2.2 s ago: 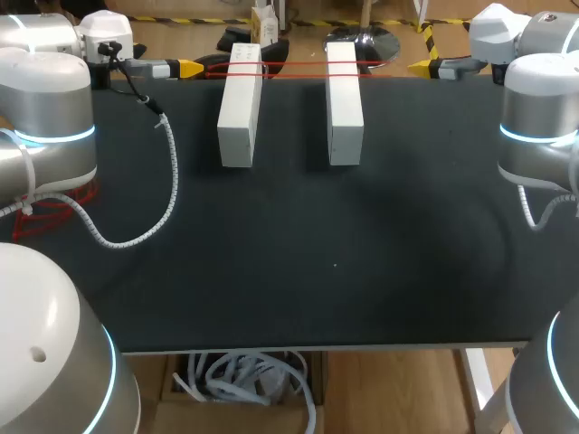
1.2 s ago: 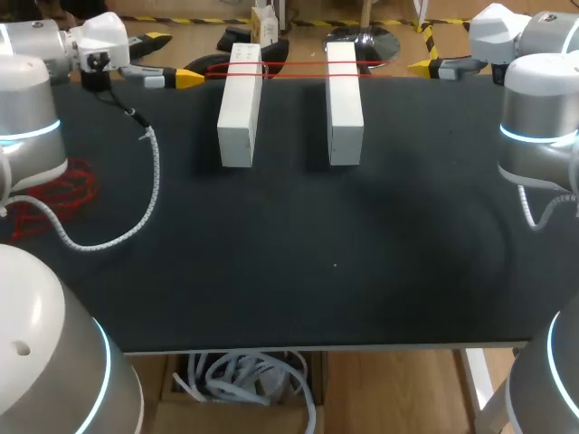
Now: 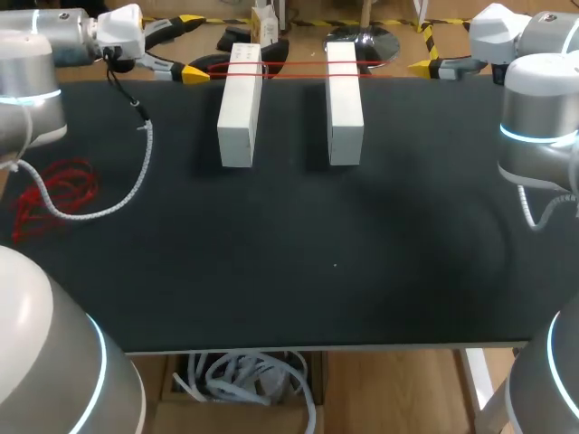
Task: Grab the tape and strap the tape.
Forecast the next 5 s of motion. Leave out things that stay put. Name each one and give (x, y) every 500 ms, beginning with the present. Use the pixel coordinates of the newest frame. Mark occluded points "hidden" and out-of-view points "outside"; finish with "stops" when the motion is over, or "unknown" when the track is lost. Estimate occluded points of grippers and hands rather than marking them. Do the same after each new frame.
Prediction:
thin red cord: (299, 76) (299, 76) (299, 76) (299, 76) (299, 76) (299, 76) (299, 76) (297, 75) (298, 66) (303, 48) (308, 42)
robot's left gripper: (207, 46) (204, 52) (204, 62) (203, 67) (202, 68) (205, 74) (206, 74) (208, 72) (214, 58) (213, 32) (219, 27)

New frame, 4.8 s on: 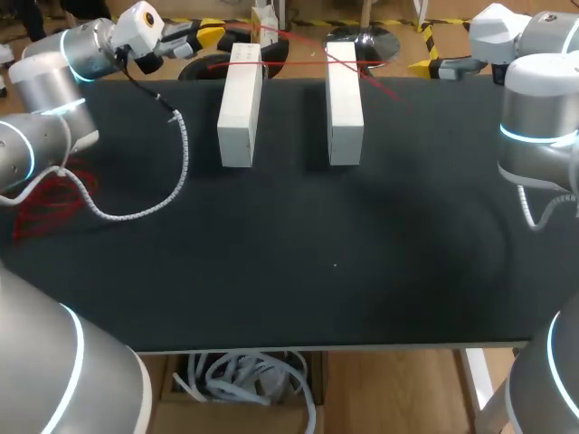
thin red cord: (307, 42) (309, 42) (318, 29) (341, 35) (349, 39) (345, 35) (340, 26) (335, 17) (332, 12) stops
robot's left gripper: (219, 28) (218, 26) (228, 17) (231, 24) (226, 34) (218, 23) (215, 21) (209, 15) stops
robot's right gripper: (439, 48) (439, 48) (439, 48) (439, 48) (439, 48) (439, 48) (439, 48) (439, 48) (439, 48) (475, 63) (474, 90)

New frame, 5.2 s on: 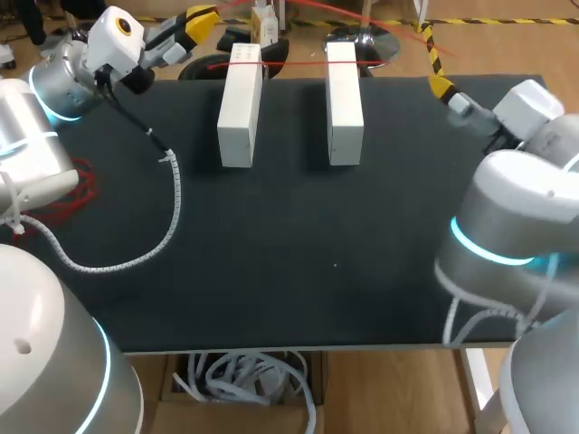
robot's right gripper: (465, 102) (449, 105) (430, 123) (430, 103) (435, 82) (424, 54) (423, 37) (422, 28) stops

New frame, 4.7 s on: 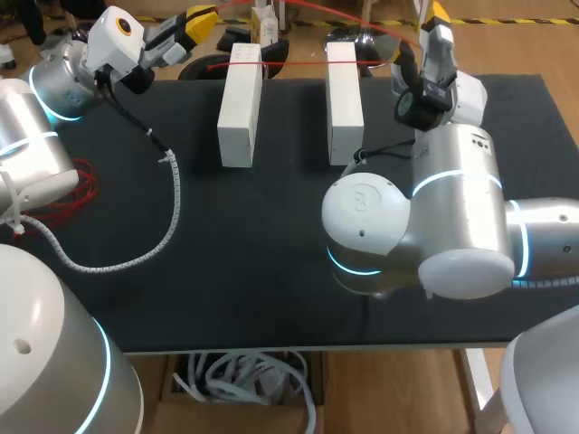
thin red cord: (332, 11) (332, 10) (333, 7) (335, 3) (337, 1) (337, 0) (336, 0) (331, 17) (326, 48) (326, 57) (326, 61)
robot's left gripper: (209, 14) (209, 14) (209, 14) (209, 14) (219, 16) (218, 7) outside outside outside outside outside

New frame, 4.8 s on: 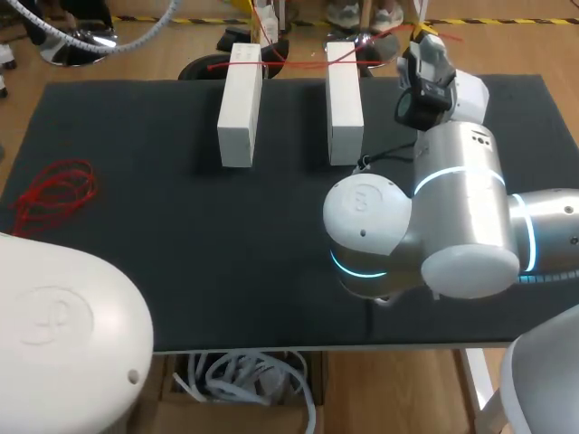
thin red cord: (326, 61) (326, 61) (328, 60) (333, 58) (337, 54) (339, 52) (339, 51) (339, 49) (339, 45) (339, 41) (339, 39)
robot's right gripper: (419, 34) (419, 34) (428, 20) (440, 16) (447, 17) (444, 5) (444, 2) (429, 4) outside (418, 5) outside

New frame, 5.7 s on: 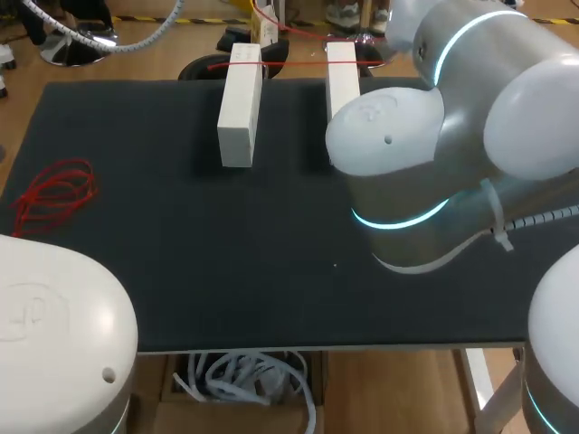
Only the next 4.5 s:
thin red cord: (339, 38) (339, 36) (335, 36) (324, 39) (314, 42) (304, 44) (297, 46) (291, 47) (285, 47) (281, 47)

